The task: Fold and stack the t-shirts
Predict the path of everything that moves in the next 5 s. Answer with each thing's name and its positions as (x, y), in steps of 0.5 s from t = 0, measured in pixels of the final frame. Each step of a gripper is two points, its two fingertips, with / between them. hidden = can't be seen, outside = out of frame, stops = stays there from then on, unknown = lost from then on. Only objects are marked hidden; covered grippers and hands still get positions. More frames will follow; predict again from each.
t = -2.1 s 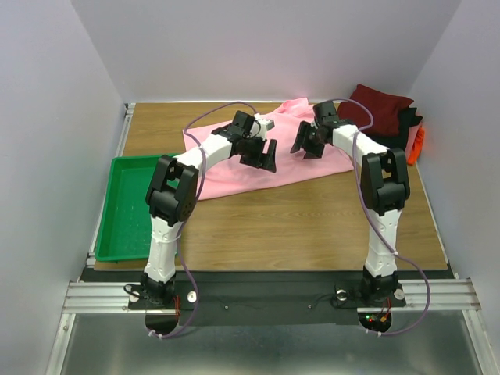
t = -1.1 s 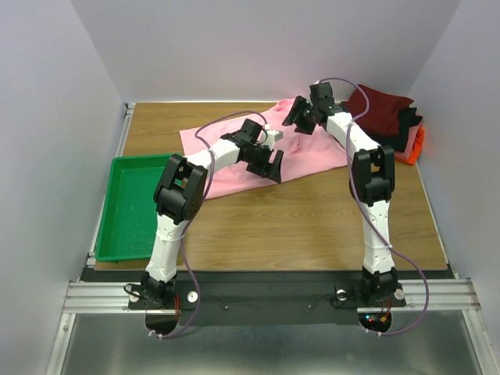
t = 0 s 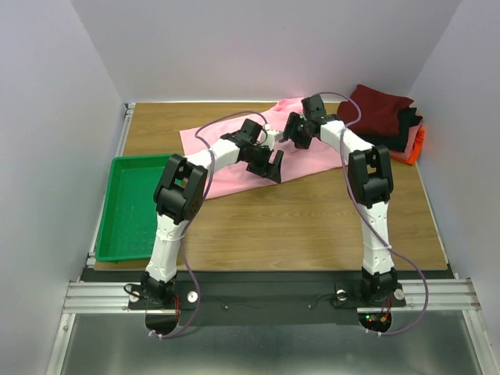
robot's left gripper: (266, 176)/(282, 182) (267, 176)/(282, 182) (267, 176)/(282, 182) (266, 176)/(282, 182) (266, 176)/(282, 182) (266, 176)/(281, 182) (266, 176)/(281, 182) (266, 176)/(281, 182) (261, 177)/(276, 183) (255, 175)/(271, 180) (242, 151)/(261, 154)
robot's right gripper: (278, 141)/(290, 146) (269, 126)/(281, 132) (278, 130)/(291, 136) (320, 133)/(334, 140) (325, 148)/(339, 154) (328, 137)/(341, 143) (329, 148)/(343, 153) (334, 153)/(342, 156) (340, 155)/(342, 156) (337, 151)/(350, 156) (312, 134)/(325, 137)

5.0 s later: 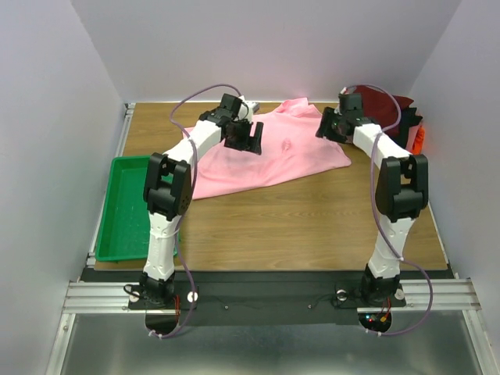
pink t-shirt: (264, 151) (264, 151) (268, 167) (271, 185) (275, 191) stops
robot's left gripper: (243, 149)/(262, 153) (240, 164)/(258, 168) (236, 178)/(255, 182) (236, 201)/(255, 203) (235, 164)/(256, 166) (215, 151)/(236, 148) (216, 159)/(236, 156) (214, 158)/(235, 155) (202, 145)/(224, 141) (190, 151)/(212, 145) (186, 156)/(204, 151)
robot's right gripper: (315, 134)/(328, 138) (302, 147)/(313, 150) (306, 166)/(319, 170) (311, 187)/(324, 191) (312, 166)/(327, 171) (312, 128)/(326, 132) (313, 125)/(326, 128) (314, 128)/(320, 129) (318, 133)/(318, 133) (325, 126)/(325, 126) (326, 133)/(326, 133)

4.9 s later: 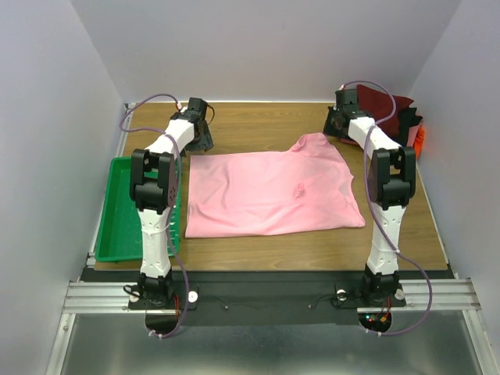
pink t-shirt: (275, 191) (274, 191) (273, 191) (272, 192) (270, 196) (269, 200) (269, 203) (270, 205) (270, 205) (274, 203) (291, 200)
robot's left gripper: (185, 156)/(205, 150) (191, 158)/(203, 155) (198, 156)/(199, 156) (201, 161)/(202, 161) (196, 158)/(197, 158) (195, 167)/(196, 167) (195, 178)/(196, 177) (181, 193)/(206, 189) (201, 169)/(225, 166) (230, 185)/(250, 189) (259, 175)/(276, 182)
robot's right gripper: (326, 132)/(326, 132) (328, 134)/(328, 134) (330, 134)/(330, 134) (330, 146)/(330, 146) (333, 153)/(333, 153) (337, 168)/(337, 168) (341, 175)/(341, 175) (338, 188)/(354, 192) (326, 169)/(339, 173) (319, 183)/(330, 188) (346, 178)/(356, 186)

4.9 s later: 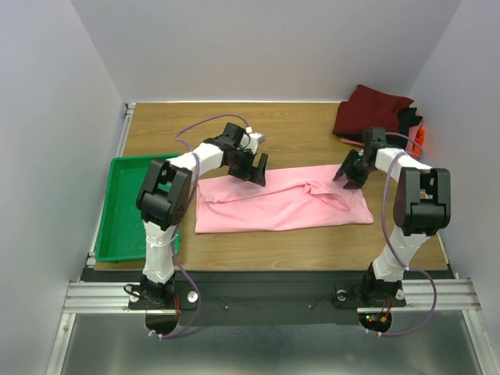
pink t-shirt: (283, 200) (314, 198) stops
robot's left gripper: (248, 179)/(266, 185) (273, 165)/(291, 173) (226, 160)/(250, 162) (223, 182)/(243, 185) (224, 184)/(243, 186) (224, 184)/(243, 186) (224, 184)/(243, 187) (224, 184)/(243, 186) (223, 184)/(243, 187) (229, 190)/(245, 191) (235, 198)/(245, 199)
robot's right gripper: (335, 179)/(345, 186) (363, 172)/(375, 181) (340, 162)/(354, 169) (333, 187)/(347, 195) (336, 187)/(349, 194) (341, 187)/(350, 191) (342, 192)/(350, 196) (343, 183)/(350, 187) (345, 186)/(345, 186) (345, 190)/(345, 190) (345, 193)/(345, 193)

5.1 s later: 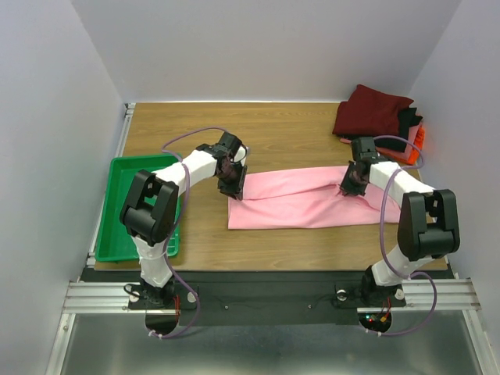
pink t-shirt: (314, 198) (313, 201) (313, 203) (312, 204) (310, 203) (308, 203) (304, 202) (298, 201) (292, 199) stops
robot's left gripper: (237, 198)/(243, 199) (238, 199)/(239, 199) (232, 199)/(233, 199) (215, 183)/(237, 186) (247, 167)/(266, 169) (242, 178)/(261, 181) (247, 166)/(266, 169) (261, 181)/(276, 186) (259, 197)/(274, 201) stops
robot's right gripper: (345, 193)/(345, 193) (349, 196)/(349, 196) (352, 208)/(352, 208) (343, 190)/(359, 195) (360, 179)/(374, 187) (347, 184)/(360, 192) (327, 175)/(339, 181) (339, 166)/(353, 174) (352, 179)/(360, 184) (352, 183)/(360, 188) (355, 186)/(359, 188)

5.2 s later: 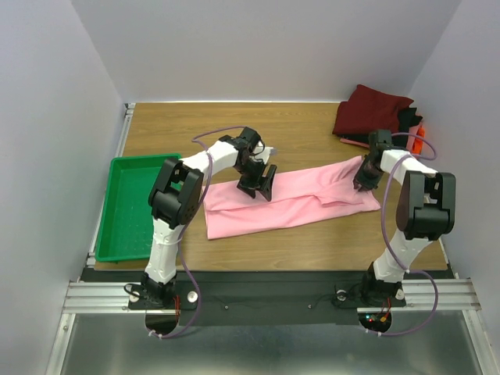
pink t-shirt: (289, 198) (288, 198) (287, 198) (287, 198) (287, 198) (286, 198) (285, 197) (280, 195) (276, 193) (266, 185) (260, 181)
robot's left gripper: (255, 197)/(271, 200) (253, 196)/(270, 199) (253, 196)/(269, 199) (253, 196)/(269, 199) (251, 196)/(267, 198) (251, 196)/(267, 197) (249, 194)/(266, 196) (246, 189)/(264, 191) (243, 193)/(261, 196) (243, 203)/(260, 204) (248, 199)/(265, 201)
robot's right gripper: (357, 187)/(360, 189) (359, 188)/(361, 189) (356, 184)/(360, 186) (355, 186)/(357, 186) (359, 187)/(359, 187) (364, 191)/(364, 191) (362, 187)/(371, 192) (336, 179)/(347, 183) (321, 169)/(331, 172) (290, 137)/(299, 140) (272, 129)/(283, 132)

